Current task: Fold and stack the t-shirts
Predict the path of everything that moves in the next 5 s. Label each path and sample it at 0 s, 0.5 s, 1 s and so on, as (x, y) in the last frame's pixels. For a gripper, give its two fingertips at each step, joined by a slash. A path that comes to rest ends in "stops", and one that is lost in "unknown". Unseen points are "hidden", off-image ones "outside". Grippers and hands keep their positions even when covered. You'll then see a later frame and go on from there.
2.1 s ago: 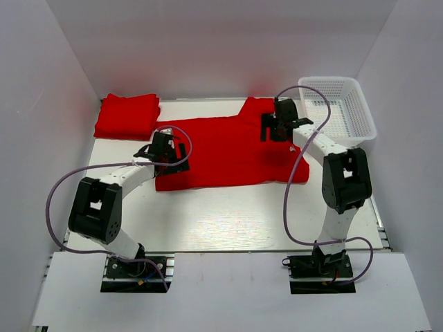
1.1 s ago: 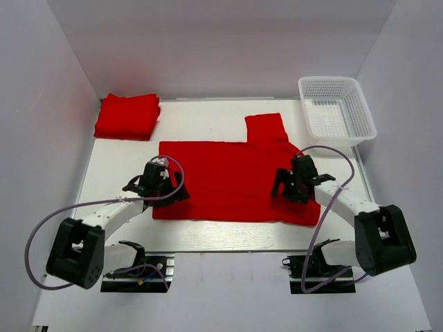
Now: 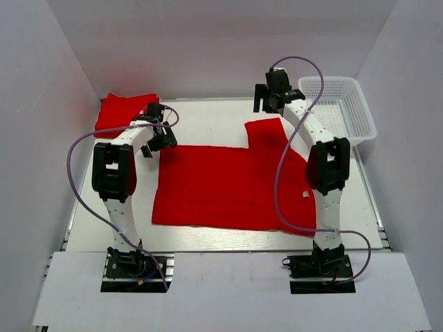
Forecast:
robot's left gripper: (152, 156)/(171, 148) (155, 150)/(172, 144) (165, 145)/(167, 144) (166, 148)/(166, 148) (168, 151)/(168, 151) (169, 151)/(169, 151) (168, 151)/(168, 151) (168, 150)/(168, 150) (168, 149)/(168, 149) (170, 142)/(170, 142) (169, 152)/(169, 152)
robot's right gripper: (259, 109)/(279, 110) (263, 108)/(281, 108) (263, 112)/(281, 114) (264, 113)/(282, 116) (265, 115)/(283, 118) (268, 115)/(285, 118) (269, 115)/(287, 119) (274, 119)/(285, 121) (278, 119)/(278, 119) (278, 119)/(278, 119) (287, 135)/(287, 135)

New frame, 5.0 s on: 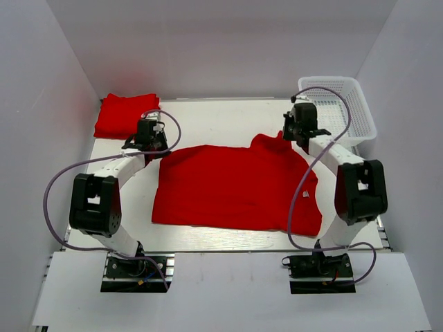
red t-shirt with white tag: (239, 186) (238, 191) (238, 195) (238, 198) stops
robot's left gripper: (169, 151)/(169, 151) (165, 157)/(165, 157) (161, 163)/(161, 163) (156, 168)/(156, 168) (156, 165)/(156, 165) (154, 171)/(157, 170) (136, 169)/(157, 158) (165, 167)/(185, 161) (169, 171)/(189, 165) (169, 175)/(189, 169) (169, 175)/(189, 169)
robot's right gripper: (285, 132)/(285, 132) (297, 149)/(297, 149) (301, 167)/(301, 167) (304, 180)/(304, 180) (303, 190)/(303, 190) (298, 207)/(301, 208) (287, 200)/(309, 206) (274, 196)/(294, 200) (274, 205)/(294, 209) (271, 207)/(289, 209) (266, 214)/(284, 214)

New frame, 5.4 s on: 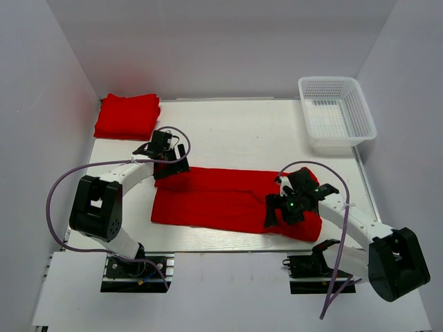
robot's right gripper: (265, 226)/(282, 224) (262, 226)/(279, 222) (256, 239)/(273, 231) (259, 236)/(279, 228) (257, 223)/(273, 221) (269, 219)/(270, 219) (267, 229)/(267, 229) (263, 236)/(264, 235) (252, 237)/(265, 226) (261, 224)/(269, 221) (259, 224)/(259, 224)

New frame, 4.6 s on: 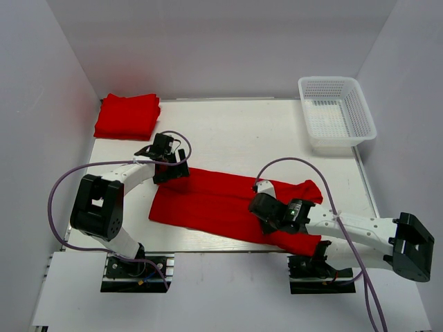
red t-shirt with white tag: (237, 208) (237, 208) (237, 208) (237, 208) (238, 208) (239, 207) (239, 206) (239, 206) (238, 204) (235, 190) (225, 177)
robot's left gripper: (167, 181)/(187, 176) (166, 181)/(187, 176) (166, 182)/(186, 177) (166, 181)/(187, 176) (169, 180)/(189, 176) (170, 176)/(190, 172) (170, 176)/(189, 171) (169, 170)/(189, 166) (178, 173)/(198, 170) (171, 185)/(191, 181) (186, 209)/(207, 205)
robot's right gripper: (262, 225)/(266, 224) (253, 225)/(253, 225) (229, 235)/(246, 222) (239, 212)/(260, 205) (264, 193)/(286, 194) (286, 187)/(307, 192) (301, 183)/(321, 191) (290, 172)/(310, 177) (272, 196)/(291, 199) (256, 157)/(273, 159) (230, 129)/(243, 126)

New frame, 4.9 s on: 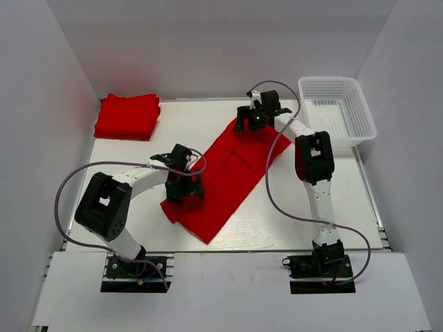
red t-shirt with white tag: (224, 178) (230, 172) (230, 172) (230, 172) (238, 159) (244, 156) stops
robot's left gripper: (183, 205)/(204, 200) (209, 220)/(229, 221) (203, 194)/(224, 198) (169, 185)/(191, 181) (173, 168)/(193, 164) (183, 167)/(203, 165) (199, 203)/(218, 205) (201, 206)/(222, 210) (210, 206)/(223, 209) (220, 209)/(220, 209) (218, 209)/(218, 209)
robot's right gripper: (233, 131)/(247, 128) (214, 122)/(225, 119) (227, 115)/(243, 112) (230, 148)/(249, 147) (238, 135)/(256, 134) (242, 129)/(260, 125) (264, 190)/(284, 192) (266, 206)/(287, 209) (269, 211)/(283, 214) (272, 213)/(272, 213) (275, 213)/(275, 213)

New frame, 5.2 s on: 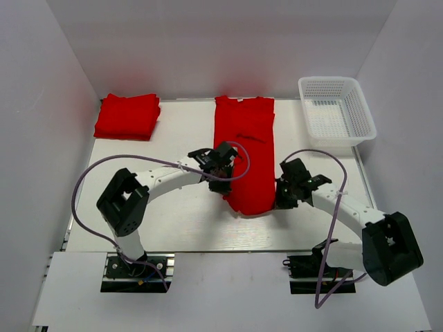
red t-shirt with white tag: (244, 155) (244, 145) (244, 140) (244, 138) stops
robot's left gripper: (228, 194)/(228, 194) (222, 169)/(222, 169) (222, 150)/(222, 150) (222, 144)/(222, 144) (219, 142)/(219, 142) (211, 140)/(227, 139) (189, 142)/(210, 140) (174, 177)/(195, 175) (171, 177)/(193, 175) (172, 176)/(193, 173) (183, 165)/(204, 164)
robot's right gripper: (273, 207)/(273, 207) (271, 176)/(271, 176) (276, 154)/(276, 154) (275, 148)/(275, 148) (273, 145)/(273, 145) (263, 142)/(282, 143) (253, 146)/(271, 144) (225, 163)/(240, 157) (218, 155)/(232, 150) (220, 124)/(236, 120) (251, 132)/(271, 132)

